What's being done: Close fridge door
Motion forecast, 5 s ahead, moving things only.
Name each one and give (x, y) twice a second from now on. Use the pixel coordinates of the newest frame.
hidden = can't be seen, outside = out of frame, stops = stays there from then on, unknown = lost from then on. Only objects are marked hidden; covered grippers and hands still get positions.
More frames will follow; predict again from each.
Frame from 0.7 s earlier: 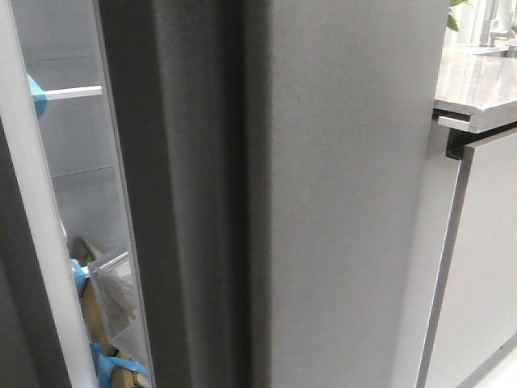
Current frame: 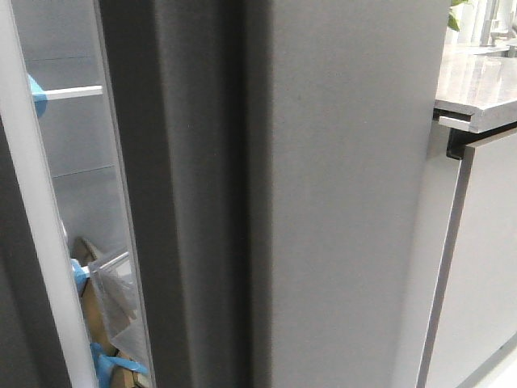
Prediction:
dark gray fridge door: (274, 188) (252, 187) (229, 186) (212, 185) stops

